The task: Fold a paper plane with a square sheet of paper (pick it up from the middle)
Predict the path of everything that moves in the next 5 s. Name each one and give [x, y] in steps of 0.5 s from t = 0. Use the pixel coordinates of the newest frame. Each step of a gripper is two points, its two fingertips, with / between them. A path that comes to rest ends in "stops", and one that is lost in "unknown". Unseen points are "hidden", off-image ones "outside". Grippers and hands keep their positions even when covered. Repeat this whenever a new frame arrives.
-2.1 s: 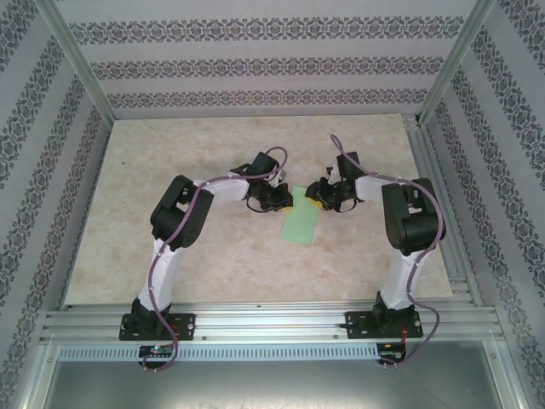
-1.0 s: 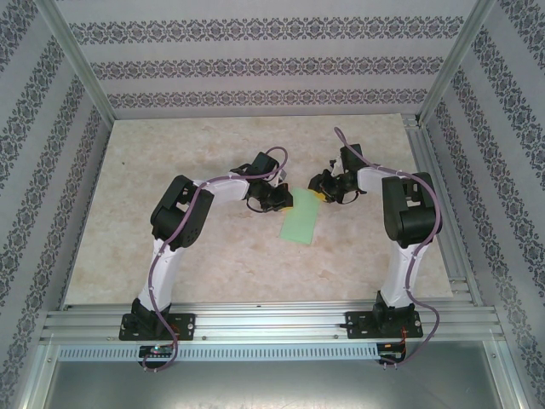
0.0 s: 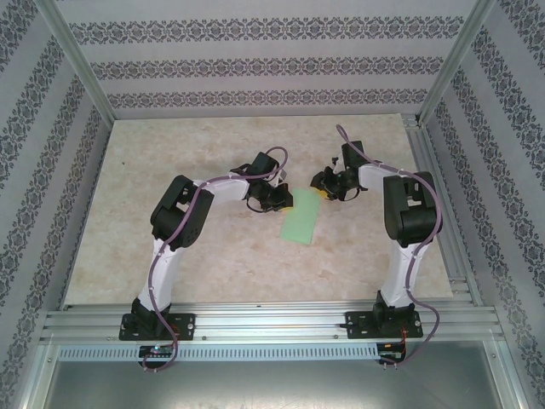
robot's left gripper: [291, 208]/[292, 208] [291, 208]/[292, 208] [291, 208]/[292, 208] [291, 208]/[292, 208] [291, 208]/[292, 208] [291, 208]/[292, 208] [291, 208]/[293, 207] [274, 193]/[284, 189] [259, 201]/[269, 196] stops
robot's right gripper: [311, 187]/[317, 192] [306, 199]/[312, 204] [305, 199]/[312, 204] [304, 217]/[309, 222] [300, 231]/[306, 236] [300, 230]/[306, 235] [304, 234]/[312, 239] [313, 200]/[326, 206] [307, 195]/[320, 200] [302, 195]/[315, 200] [302, 195]/[317, 201]

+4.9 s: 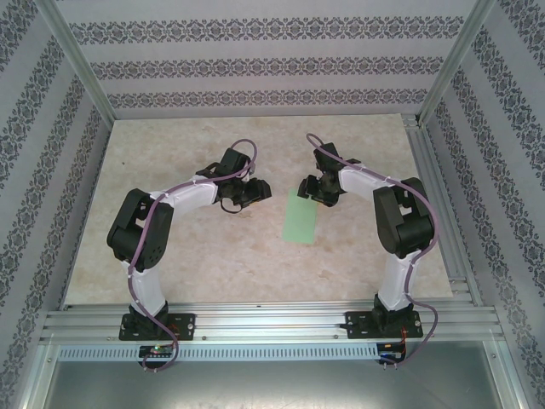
green folded paper: [300, 216] [300, 216] [300, 216] [298, 217] [294, 219] [290, 221] stops
robot's left gripper: [259, 201]/[269, 196] [259, 201]/[269, 196] [259, 201]/[269, 196] [259, 201]/[269, 196] [259, 201]/[269, 196] [259, 201]/[269, 196] [248, 203]/[258, 198] [240, 203]/[249, 197] stops
robot's right gripper: [302, 196]/[316, 201] [303, 196]/[317, 202] [300, 198]/[314, 203] [302, 199]/[317, 204] [300, 201]/[315, 205] [289, 204]/[303, 208] [284, 221]/[297, 210] [291, 253]/[293, 237] [290, 254]/[291, 238] [287, 245]/[288, 234] [287, 240]/[288, 232]

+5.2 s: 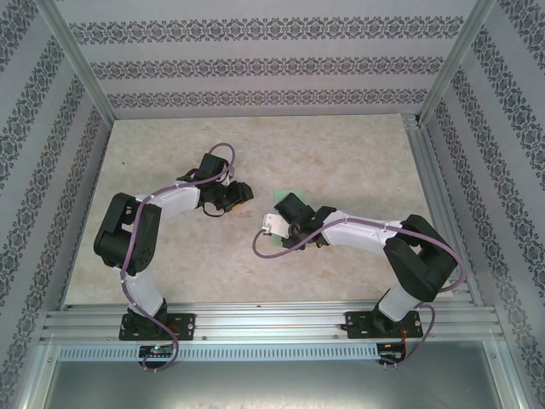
green folded paper: [289, 217] [289, 215] [289, 215] [281, 208] [276, 219] [274, 222] [273, 217] [273, 211] [272, 209] stops
robot's left gripper: [242, 204]/[251, 198] [246, 202]/[255, 196] [247, 197]/[256, 191] [240, 192]/[250, 185] [233, 185]/[243, 178] [239, 191]/[249, 185] [246, 199]/[255, 194] [253, 200]/[262, 195] [266, 190]/[274, 187] [273, 196]/[280, 193] [269, 199]/[275, 196]
robot's right gripper: [287, 237]/[288, 233] [288, 231]/[288, 230] [284, 229]/[284, 228] [283, 212]/[283, 212] [280, 225]/[280, 224] [276, 231]/[277, 231] [279, 225]/[279, 225] [279, 225]/[280, 225] [278, 221]/[279, 221] stops

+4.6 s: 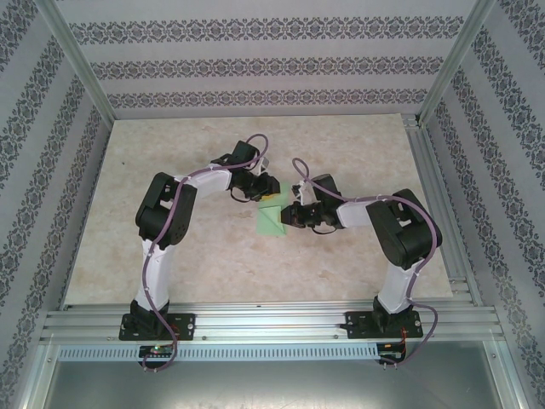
robot's left gripper: [273, 197]/[279, 193] [269, 199]/[275, 196] [268, 200]/[275, 197] [268, 195]/[274, 193] [264, 199]/[270, 197] [264, 199]/[271, 197] [266, 187]/[271, 185] [273, 199]/[276, 197] [272, 211]/[275, 209] [271, 211]/[275, 209] [269, 207]/[272, 205]

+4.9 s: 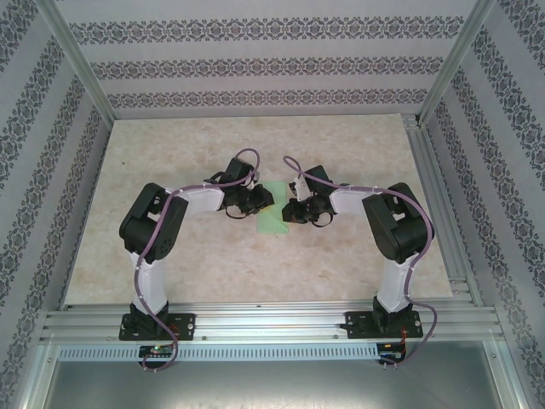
robot's left gripper: [270, 206]/[273, 204] [267, 209]/[271, 207] [272, 205]/[273, 204] [275, 217]/[276, 217] [275, 219]/[275, 219] [278, 219]/[279, 218] [277, 223]/[278, 223] stops
robot's right gripper: [282, 220]/[283, 220] [282, 220]/[283, 220] [282, 220]/[283, 220] [282, 220]/[283, 220] [281, 220]/[283, 220] [281, 220]/[283, 220] [281, 220]/[283, 220] [286, 217]/[288, 218] [283, 225]/[283, 225] [282, 230]/[282, 230] [285, 232]/[286, 232]

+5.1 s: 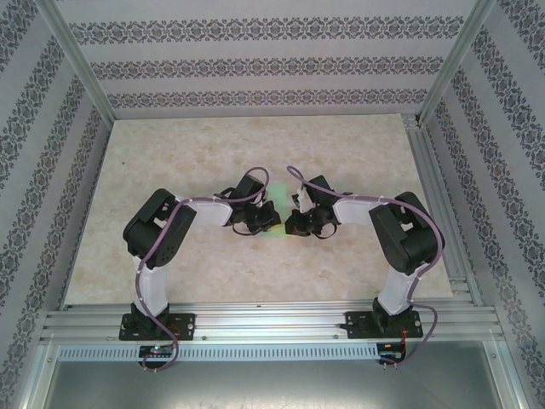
robot's left gripper: [279, 225]/[280, 224] [279, 225]/[280, 225] [279, 225]/[280, 225] [285, 212]/[286, 212] [275, 208]/[276, 208] [273, 216]/[273, 216] [269, 217]/[270, 217] [264, 213]/[265, 212] [256, 205]/[257, 204] [263, 202]/[265, 200] [270, 212]/[272, 210]
robot's right gripper: [286, 233]/[286, 233] [289, 238]/[290, 238] [296, 241]/[298, 241] [293, 226]/[296, 227] [282, 225]/[284, 226] [282, 229]/[284, 229] [283, 230]/[284, 230] [282, 230]/[284, 230] [281, 224]/[285, 226] [285, 215]/[295, 217] [284, 222]/[293, 224]

